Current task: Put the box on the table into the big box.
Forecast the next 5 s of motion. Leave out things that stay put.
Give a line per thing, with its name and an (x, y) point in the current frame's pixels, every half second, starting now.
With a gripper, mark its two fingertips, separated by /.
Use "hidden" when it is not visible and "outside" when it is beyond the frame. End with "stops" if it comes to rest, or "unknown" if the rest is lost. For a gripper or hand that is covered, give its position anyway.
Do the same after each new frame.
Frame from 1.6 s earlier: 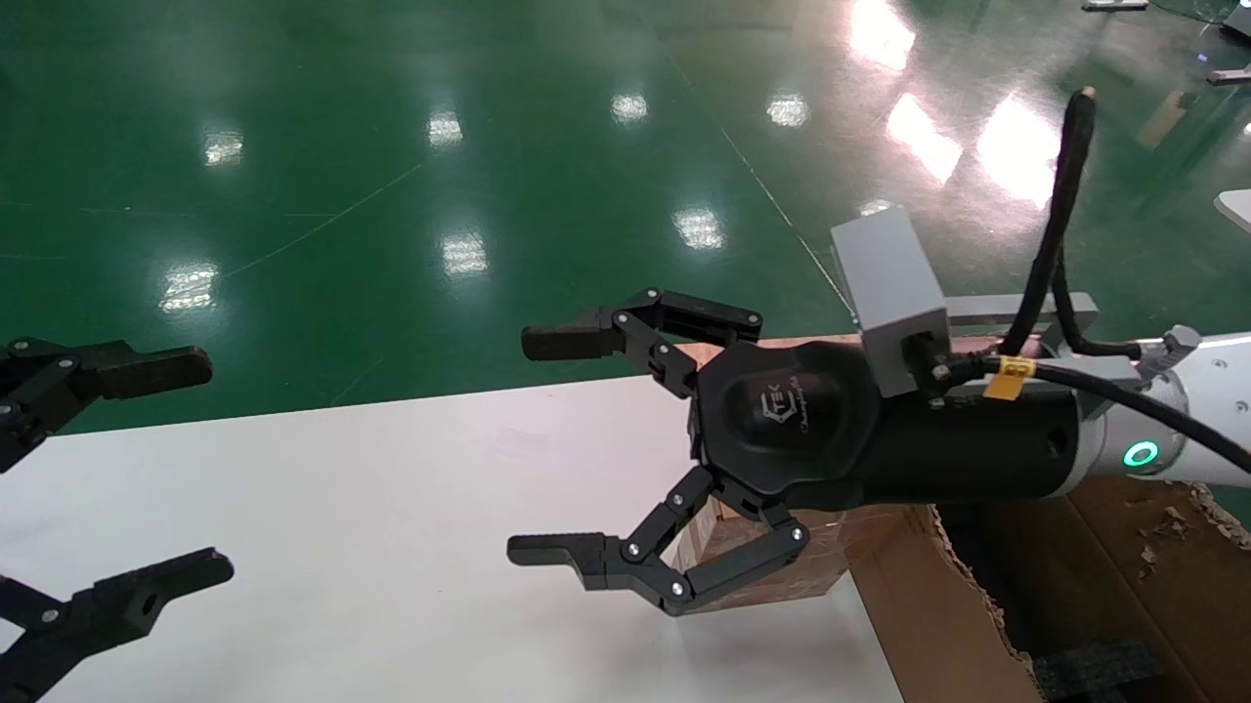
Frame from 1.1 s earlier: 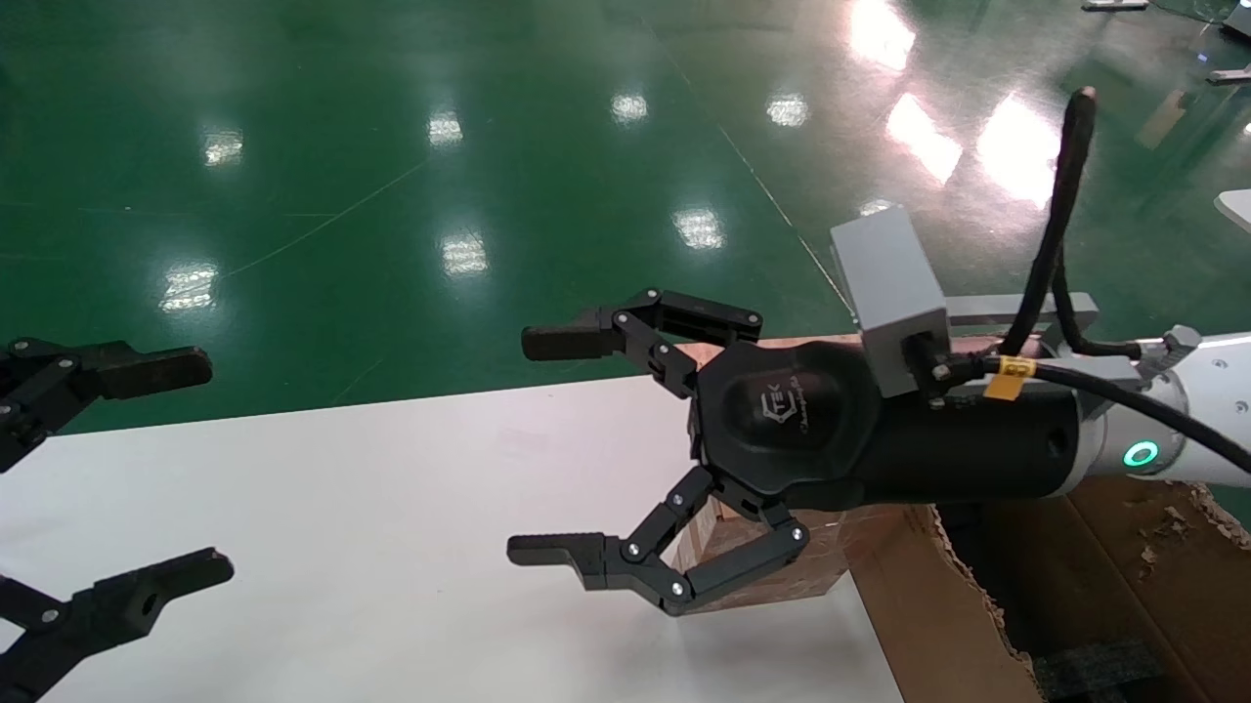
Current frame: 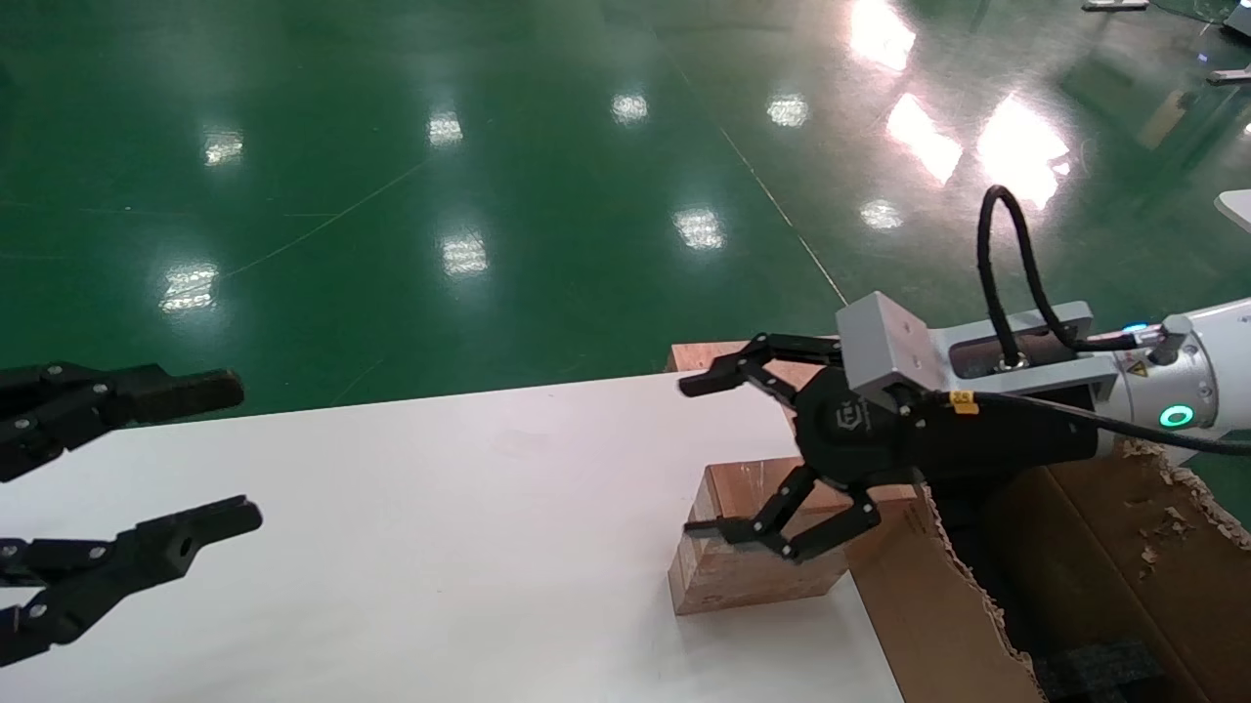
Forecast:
small brown cardboard box: (780, 533) (780, 533) (780, 533) (780, 533) (780, 533) (780, 533) (782, 536) (775, 537) (830, 342) (992, 297) (1145, 414)
robot's left gripper: (116, 518)/(106, 398) (132, 475)/(127, 427) (133, 456)/(132, 445) (133, 454)/(132, 446) (133, 454)/(132, 446) (133, 464)/(130, 436) (124, 501)/(115, 408) (101, 541)/(89, 385) (89, 556)/(77, 377) stops
robot's right gripper: (682, 521)/(676, 409) (739, 506)/(731, 411) (772, 548)/(755, 454) (797, 563)/(776, 470) (809, 560)/(787, 469) (807, 558)/(786, 470) (800, 551)/(783, 482) (779, 531)/(770, 489) (826, 319)/(831, 276) (1147, 256)/(1177, 219) (1223, 384)/outside

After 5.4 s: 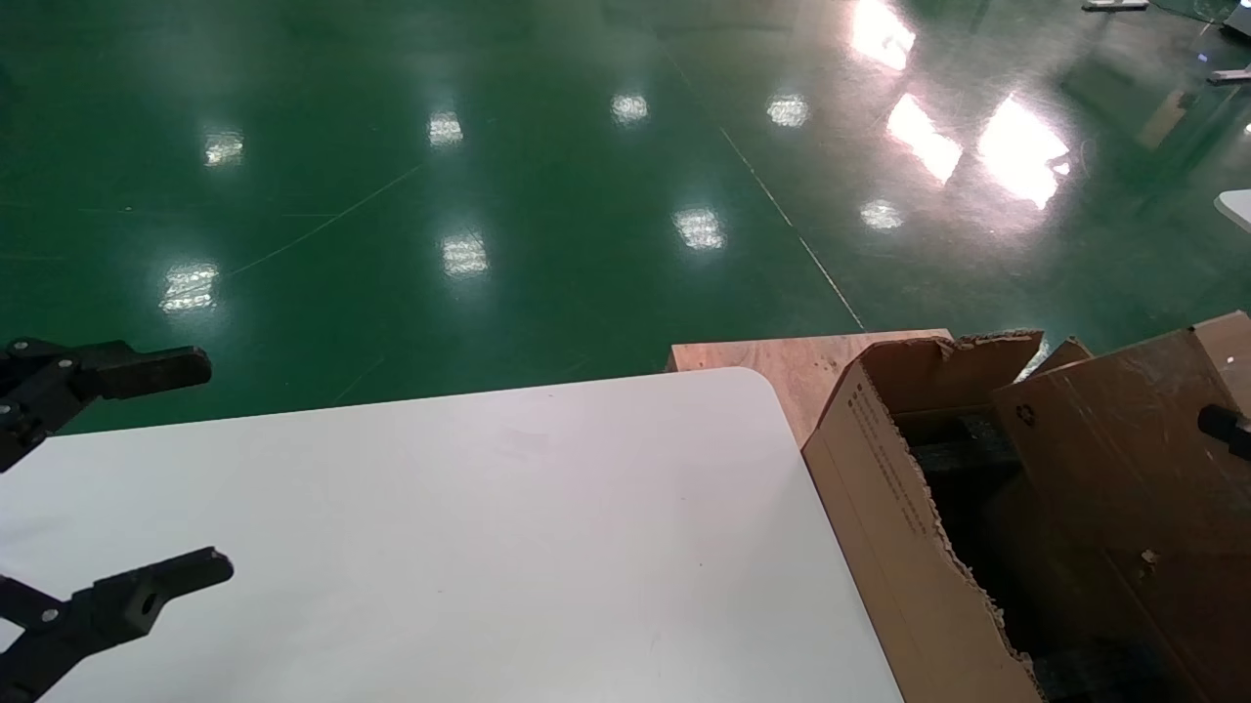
small brown cardboard box: (1153, 445) (1169, 467) (1162, 486) (1155, 504) (1147, 523) (1138, 525) (1129, 532) (1120, 539) (1113, 551) (1107, 553) (1100, 558)
robot's right gripper: (1221, 410)/outside (1246, 436)/outside (1236, 454)/outside (1223, 471)/outside (1206, 496)/(1237, 493) (1191, 493)/(1222, 489) (1155, 482)/(1186, 477) (1133, 502)/(1163, 497) (1119, 522)/(1148, 516) (1106, 529)/(1135, 523) (1114, 537)/(1143, 530)

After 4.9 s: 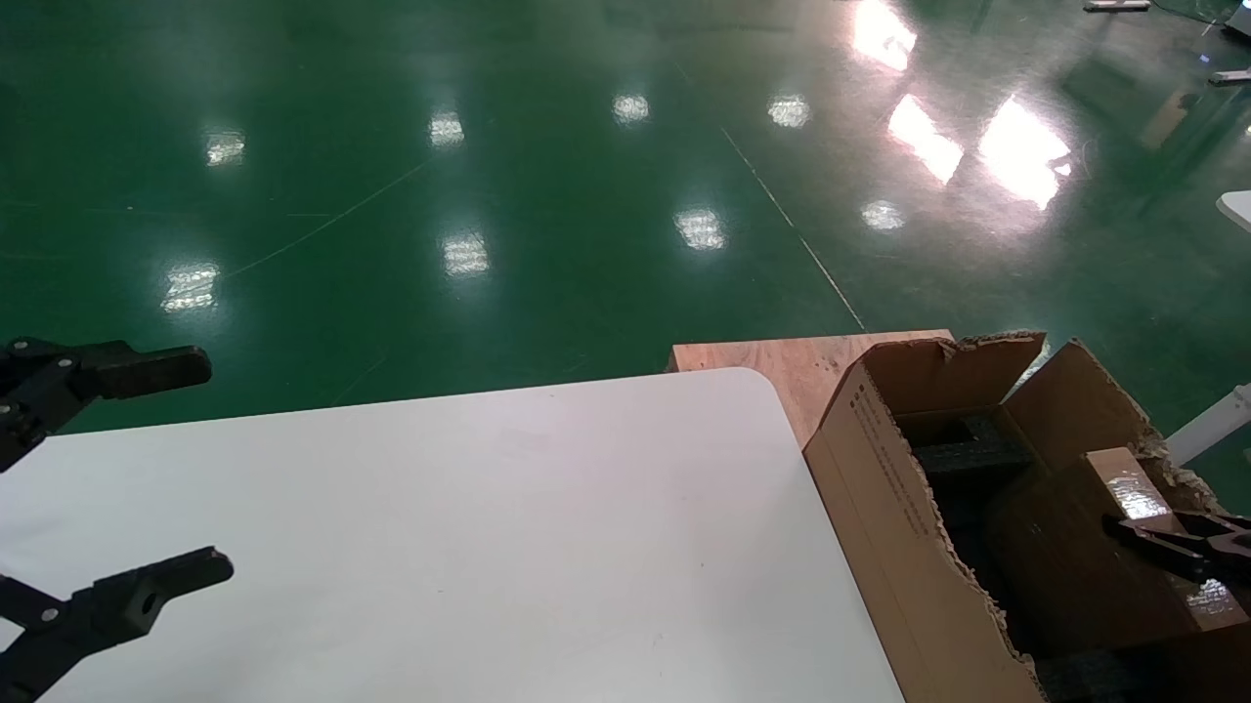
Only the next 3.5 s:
small brown cardboard box: (1108, 557) (1068, 565) (1028, 574) stops
robot's right gripper: (1112, 535)/(1142, 529) (1116, 542)/(1147, 535) (1109, 542)/(1154, 532) (1023, 444)/(1080, 416) (912, 341)/(967, 282) (887, 324)/(939, 256) (806, 322)/(845, 242) (668, 366)/(692, 267)

